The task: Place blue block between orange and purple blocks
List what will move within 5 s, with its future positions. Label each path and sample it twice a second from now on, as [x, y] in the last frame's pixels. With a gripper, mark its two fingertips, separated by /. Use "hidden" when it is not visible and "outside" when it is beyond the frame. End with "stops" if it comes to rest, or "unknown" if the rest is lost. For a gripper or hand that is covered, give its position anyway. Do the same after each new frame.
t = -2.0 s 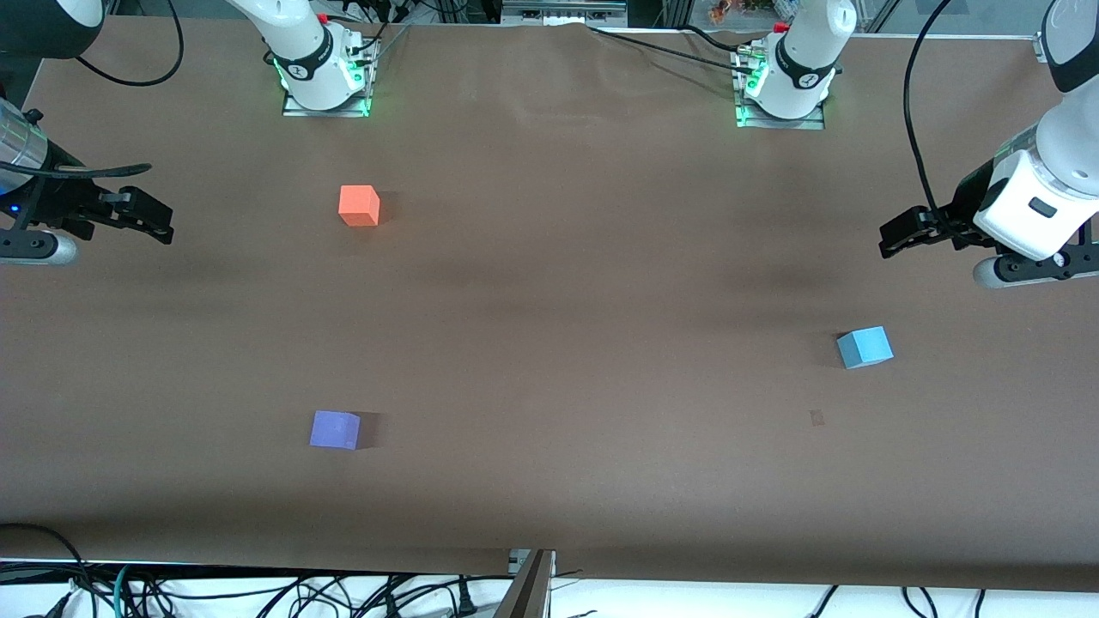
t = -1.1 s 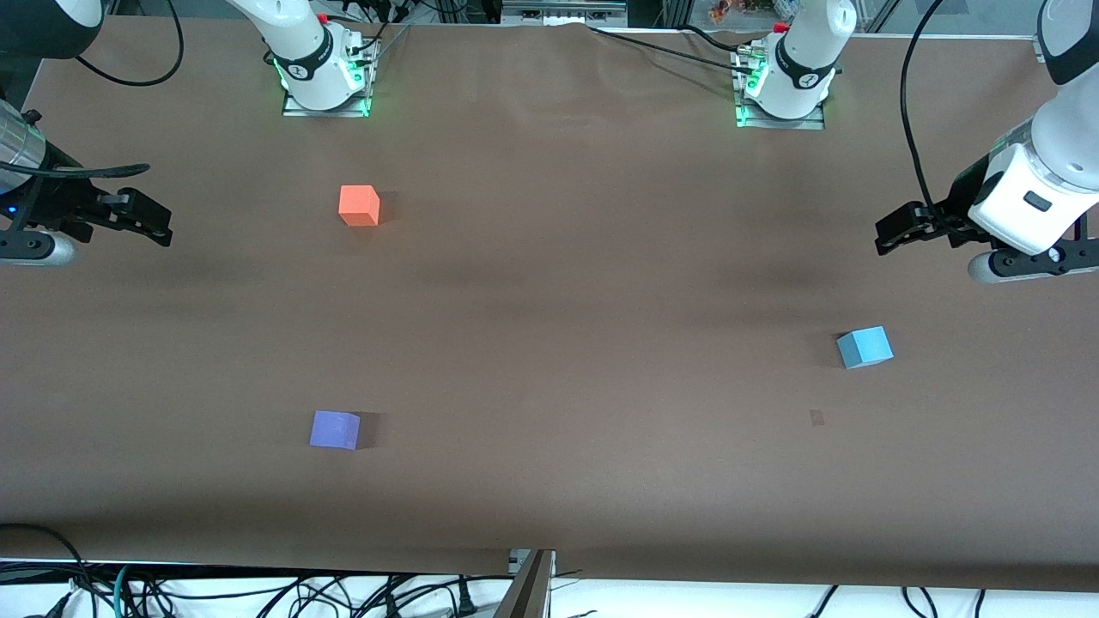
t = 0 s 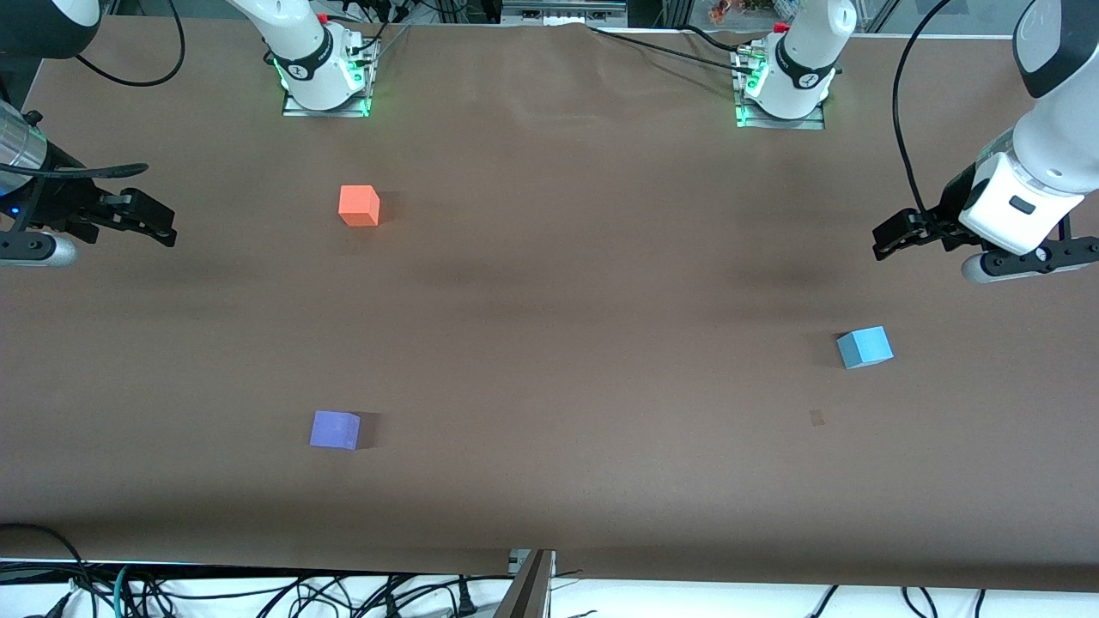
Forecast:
light blue block: [865, 347] [865, 347] [865, 347] [865, 347] [865, 347] [865, 347] [865, 347] [865, 347] [865, 347] [865, 349] [806, 365]
robot's left gripper: [878, 253]/[941, 244] [881, 252]/[943, 243] [882, 253]/[944, 243] [882, 253]/[944, 243] [890, 260]/[953, 250] [861, 314]/[920, 310] [864, 329]/[914, 323] [851, 332]/[894, 323] [843, 341]/[884, 332] [848, 341]/[877, 338] [815, 355]/[843, 358]

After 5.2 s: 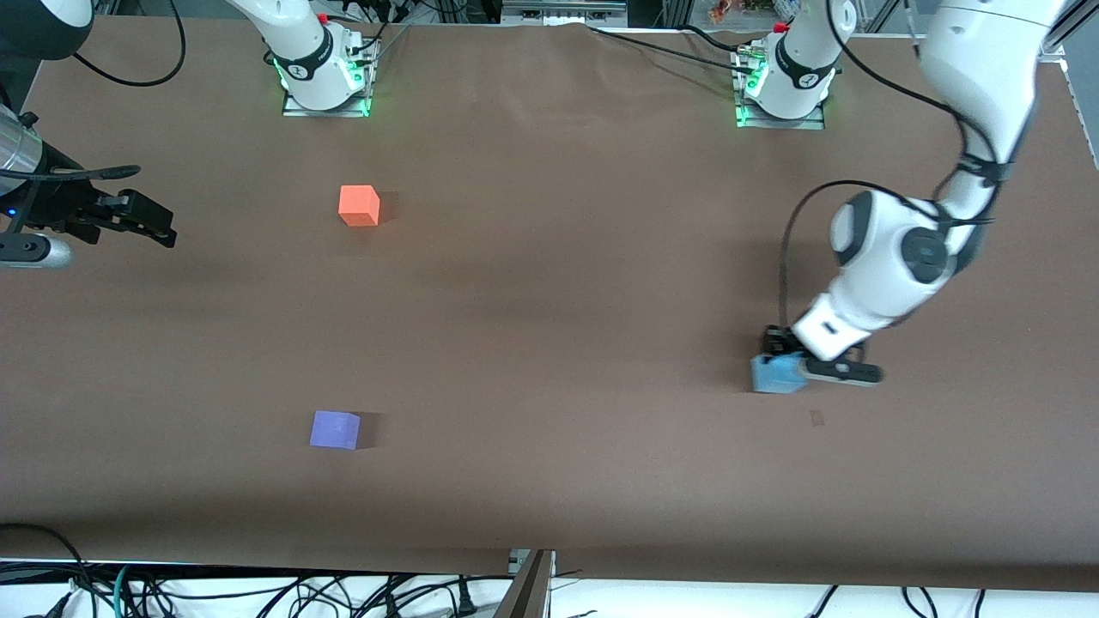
light blue block: [778, 373] [617, 355] [530, 333] [495, 318] [493, 316] [493, 316] [493, 316] [493, 317] [493, 318] [484, 321] [412, 339]
robot's left gripper: [765, 359]/[793, 363] [585, 335]/[613, 335] [499, 319]/[526, 318] [480, 318]/[526, 313] [576, 384]/[621, 369] [713, 354]/[771, 353] [886, 259]/[952, 257] [884, 252]/[948, 248] [901, 246]/[969, 242] [900, 243]/[970, 241] [869, 238]/[938, 239]
robot's right gripper: [100, 237]/[170, 240] [102, 237]/[171, 240] [117, 249]/[184, 252] [121, 258]/[186, 262] [192, 277]/[252, 276] [330, 296]/[384, 301] [446, 300]/[494, 309] [468, 304]/[512, 316] [469, 303]/[512, 315] [472, 313]/[507, 322] [416, 338]/[446, 342]

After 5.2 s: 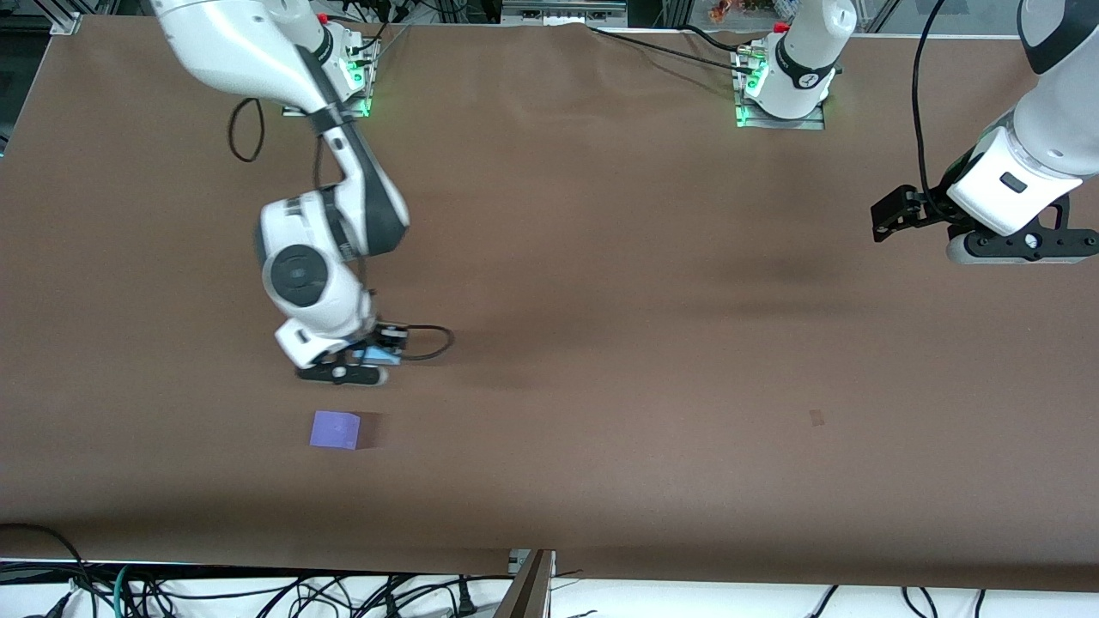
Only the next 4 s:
light blue block: [378, 347] [337, 313] stops
robot's left gripper: [878, 234]/[946, 234] [888, 228]/[959, 228] [903, 228]/[976, 227] [894, 231]/[966, 231] stops
robot's right gripper: [358, 343]/[389, 346] [316, 316]/[345, 316] [318, 313]/[346, 312] [320, 313]/[352, 313] [281, 317]/[333, 317] [201, 287]/[263, 287] [167, 253]/[234, 255] [125, 235]/[195, 238] [99, 174]/[170, 178]

